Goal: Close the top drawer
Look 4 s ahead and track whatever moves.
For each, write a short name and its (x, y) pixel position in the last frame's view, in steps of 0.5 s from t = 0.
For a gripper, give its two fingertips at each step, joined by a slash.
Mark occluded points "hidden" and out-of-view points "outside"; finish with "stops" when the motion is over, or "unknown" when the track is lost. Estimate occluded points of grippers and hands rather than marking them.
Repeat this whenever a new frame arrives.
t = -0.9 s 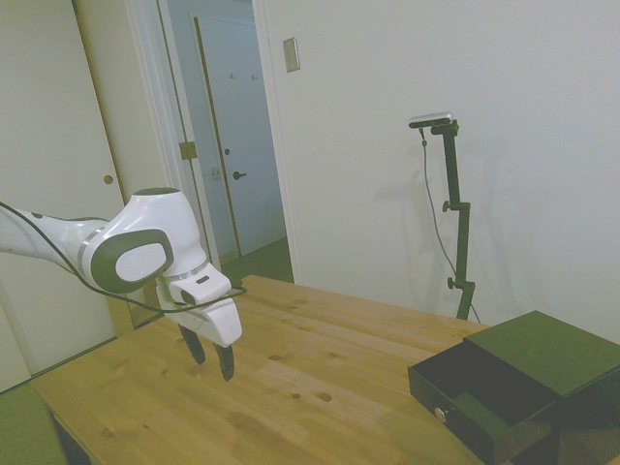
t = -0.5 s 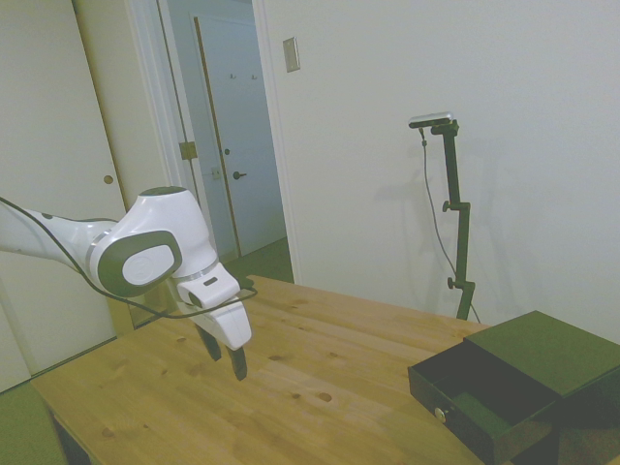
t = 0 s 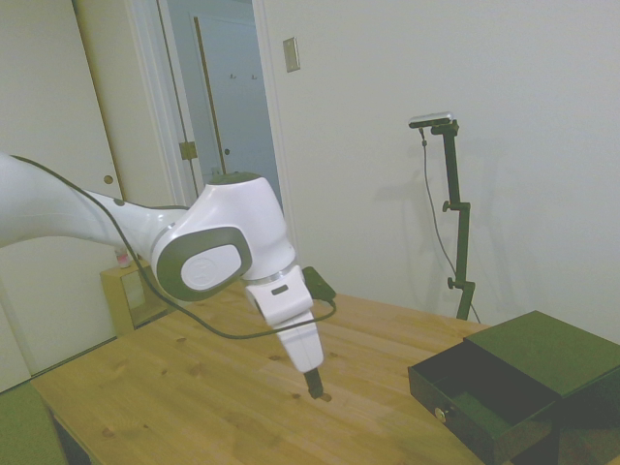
black top drawer with round metal knob: (491, 393) (491, 393) (491, 393) (492, 393) (493, 392) (494, 391) (500, 387) (516, 379) (531, 372)
gripper: (317, 391)/(301, 360) (382, 417)/(363, 377) (408, 417)/(385, 377) (405, 407)/(387, 377) (406, 396)/(396, 380) (420, 395)/(420, 394) (439, 384)/(439, 384) (456, 378)/(456, 378) (475, 372)/(475, 372)

